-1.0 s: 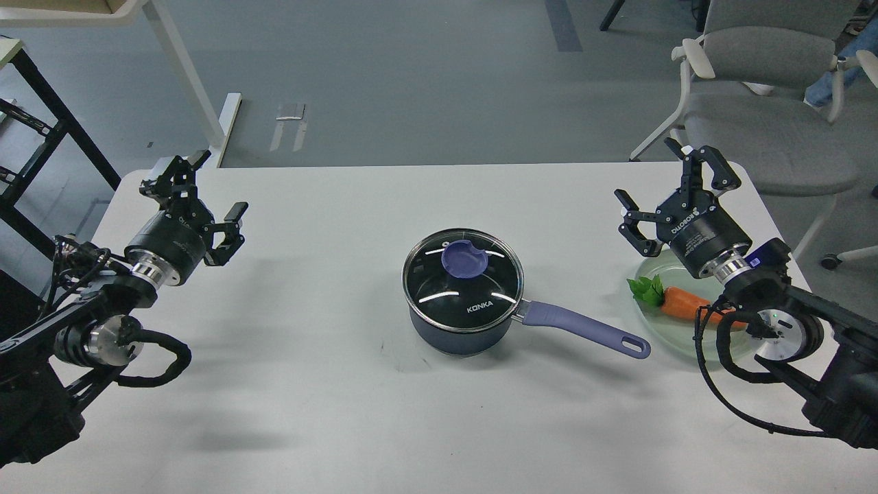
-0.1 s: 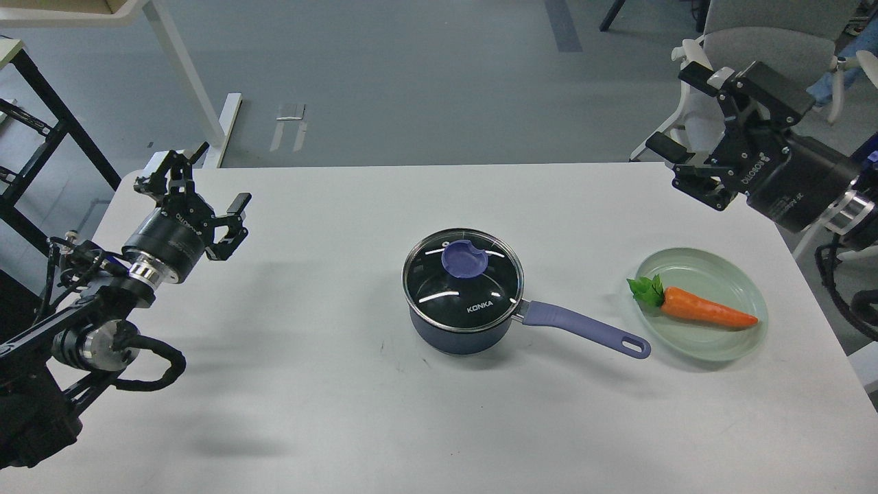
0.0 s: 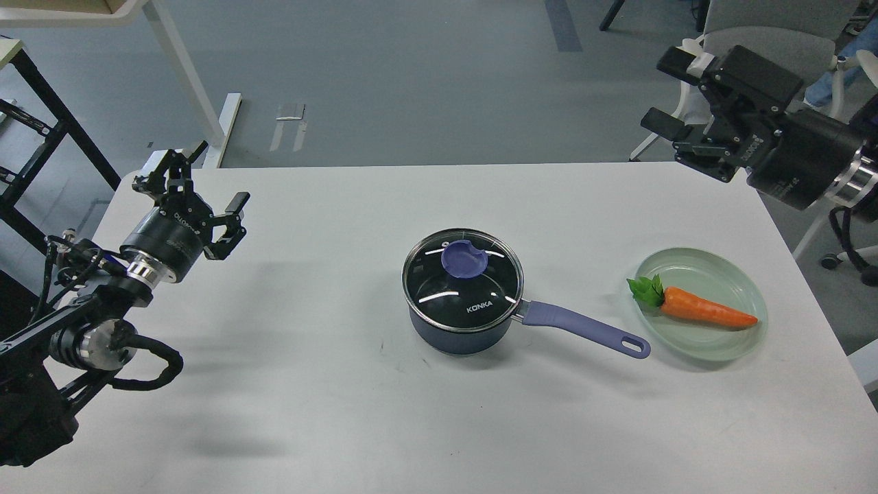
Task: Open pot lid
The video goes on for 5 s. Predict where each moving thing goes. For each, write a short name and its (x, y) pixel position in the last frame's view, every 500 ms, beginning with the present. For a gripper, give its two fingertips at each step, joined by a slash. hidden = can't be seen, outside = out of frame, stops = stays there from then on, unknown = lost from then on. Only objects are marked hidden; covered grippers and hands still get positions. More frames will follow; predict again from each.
glass lid with blue knob: (464, 280) (464, 280) (464, 280) (464, 280) (464, 280) (464, 280) (464, 280) (464, 280) (464, 280) (464, 280) (476, 263)
robot's left gripper: (199, 145)/(239, 191) (199, 142)/(238, 189) (198, 140)/(237, 187) (198, 140)/(237, 187) (209, 134)/(246, 182) (367, 142)/(345, 155) (460, 260)/(436, 208) (470, 276)/(450, 223) (471, 281)/(452, 234) (476, 280)/(463, 249) (483, 266)/(474, 244)
robot's right gripper: (666, 58)/(647, 114) (544, 251)/(573, 218) (581, 347)/(597, 296) (584, 344)/(592, 318) stops

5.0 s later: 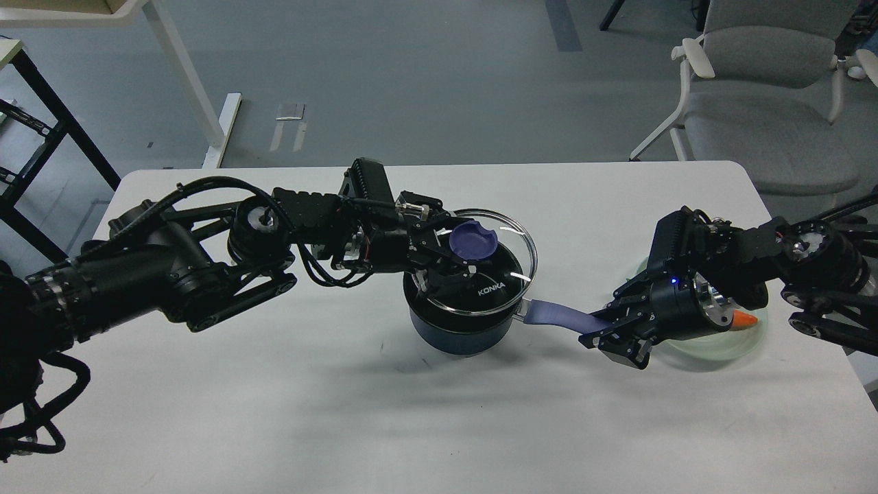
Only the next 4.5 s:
glass lid with blue knob: (476, 262) (371, 225) (264, 284) (230, 310) stops
robot's left gripper: (483, 264)/(474, 241) (367, 221)/(355, 199) (250, 290)/(235, 272) (234, 303)/(216, 285) (238, 317)/(211, 287) (251, 280)/(213, 248) (235, 182)/(205, 199) (186, 109)/(194, 160) (195, 108)/(229, 161) (210, 142)/(248, 192)
robot's right gripper: (586, 338)/(591, 324) (588, 337)/(593, 323) (586, 335)/(590, 321) (586, 335)/(590, 320) (585, 335)/(590, 320) (585, 338)/(593, 314) (592, 333)/(611, 283) (565, 165)/(596, 163) (625, 68)/(609, 122) (640, 108)/(602, 160)

